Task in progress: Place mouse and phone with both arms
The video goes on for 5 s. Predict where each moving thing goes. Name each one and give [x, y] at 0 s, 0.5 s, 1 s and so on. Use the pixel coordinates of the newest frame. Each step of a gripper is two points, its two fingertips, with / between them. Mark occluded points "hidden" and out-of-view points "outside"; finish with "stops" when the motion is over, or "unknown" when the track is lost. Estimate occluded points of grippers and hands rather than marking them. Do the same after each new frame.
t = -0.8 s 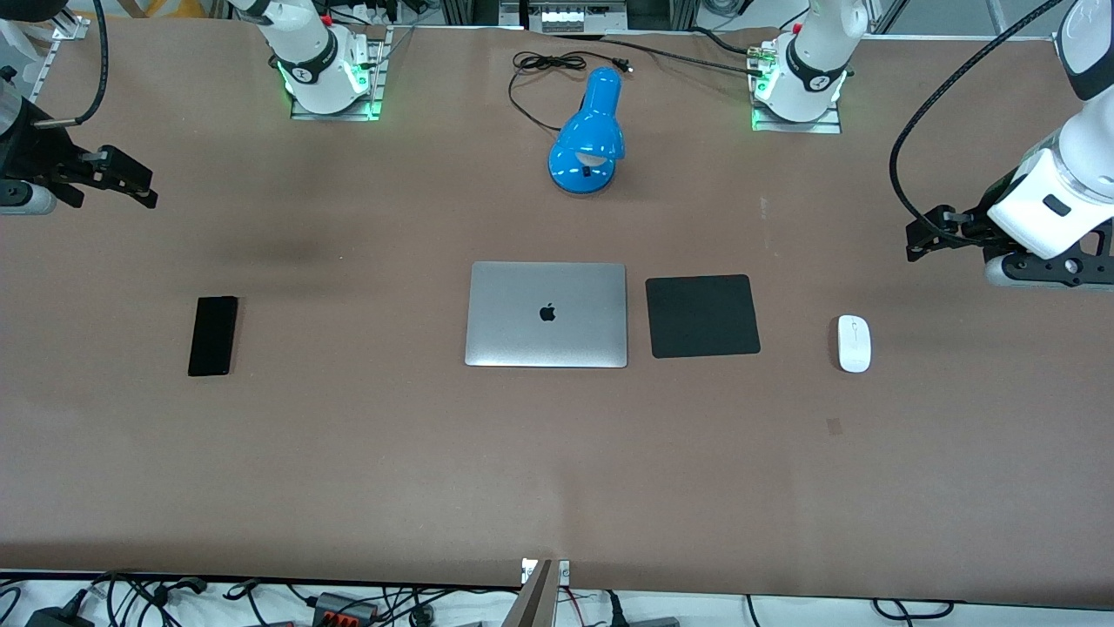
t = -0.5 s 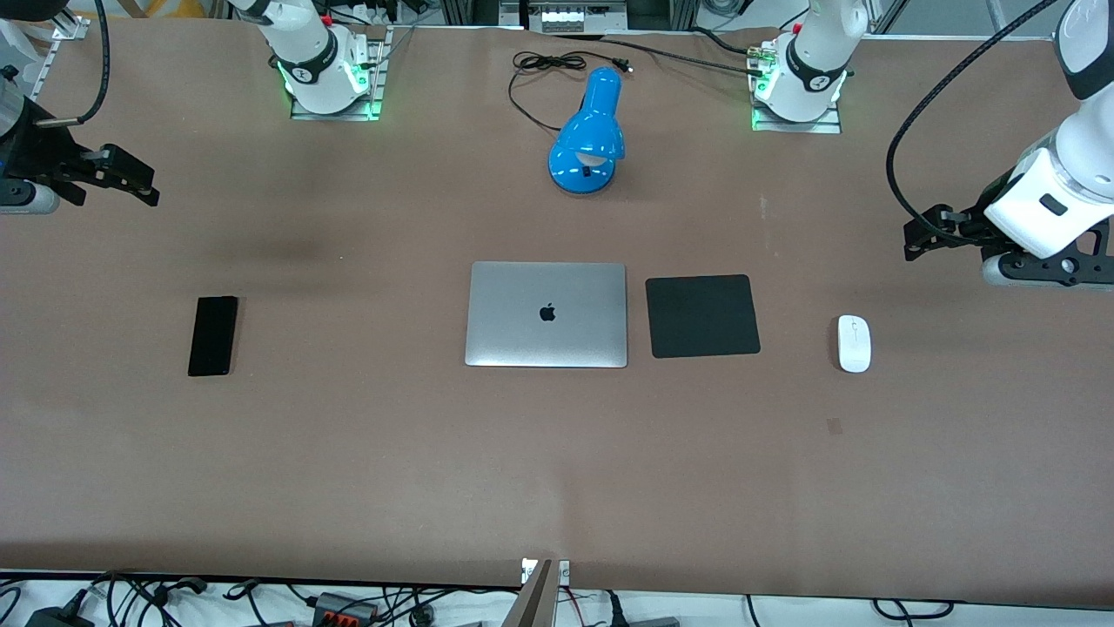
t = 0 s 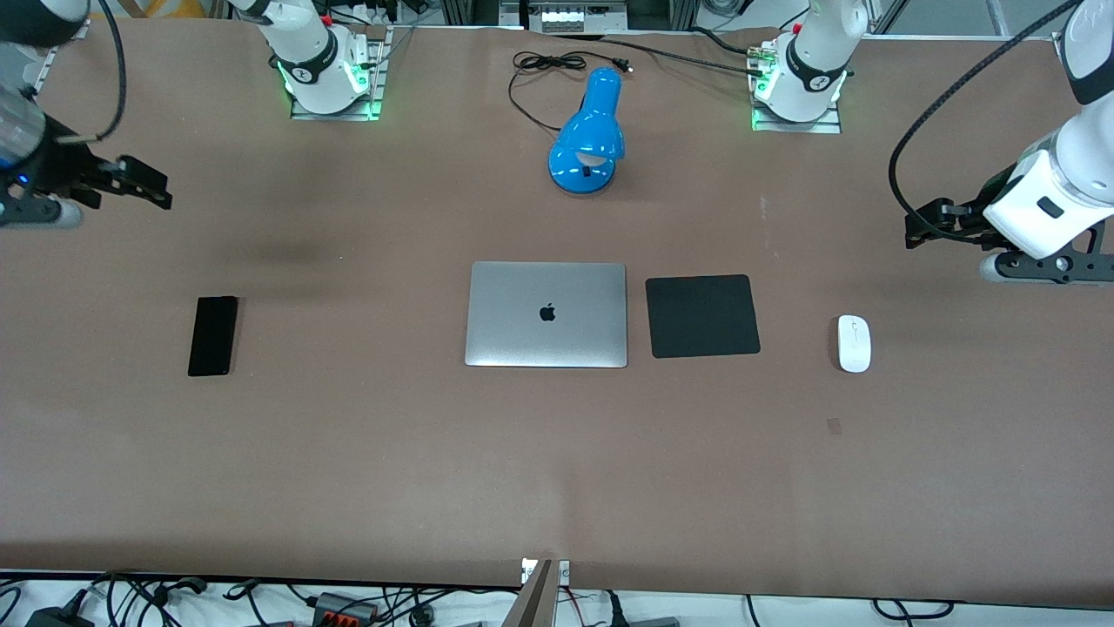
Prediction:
black smartphone: [212, 336] [212, 336] [212, 336] [212, 336] [212, 336] [212, 336] [212, 336] [212, 336] [212, 336] [237, 342] [309, 345]
white computer mouse: [853, 343] [853, 343] [853, 343] [853, 343] [853, 343] [852, 346] [784, 326] [723, 313] [707, 313] stops
robot's left gripper: [910, 242]/[978, 244] [907, 293]/[965, 292] [854, 342]/[903, 346] [836, 346]/[881, 351] [829, 346]/[864, 350] [833, 351]/[863, 355] [783, 336]/[816, 338] [694, 317]/[724, 317] [691, 319]/[719, 317] [687, 325]/[731, 321] [722, 320]/[776, 318]
robot's right gripper: [102, 204]/[167, 205] [138, 252]/[198, 252] [157, 305]/[209, 308] [174, 334]/[221, 338] [187, 328]/[231, 333] [189, 324]/[233, 327] [187, 325]/[231, 327] [191, 327]/[235, 329] [195, 327]/[232, 329] [217, 332]/[254, 330] [292, 339]/[329, 337]

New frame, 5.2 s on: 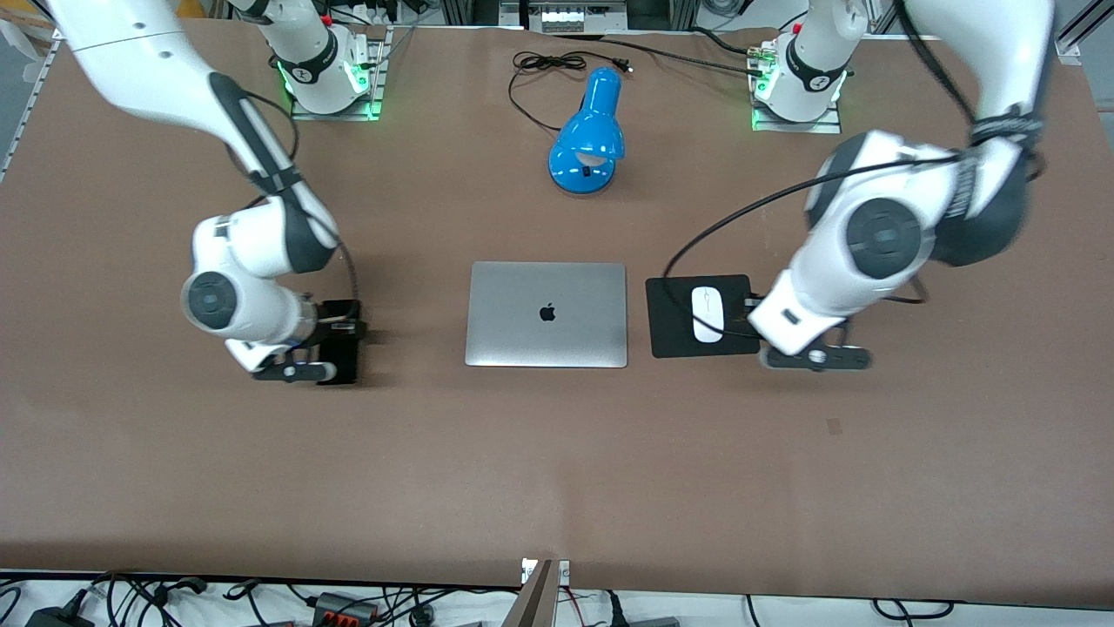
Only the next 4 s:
black smartphone: [339, 343] [393, 329] [420, 324] stops
robot's left gripper: [746, 318]/[805, 319] [872, 296]/[943, 301] [902, 250]/[972, 253] [905, 233]/[973, 235] [905, 233]/[973, 235] [909, 234]/[978, 236] [915, 233]/[985, 235] [918, 224]/[988, 226] [917, 223]/[988, 225]
robot's right gripper: [320, 334]/[357, 334] [375, 319]/[413, 320] [402, 315]/[438, 314] [392, 322]/[438, 324] [319, 318]/[376, 321] [171, 314]/[237, 319] [43, 294]/[115, 300] [42, 261]/[115, 264] [66, 228]/[135, 231]

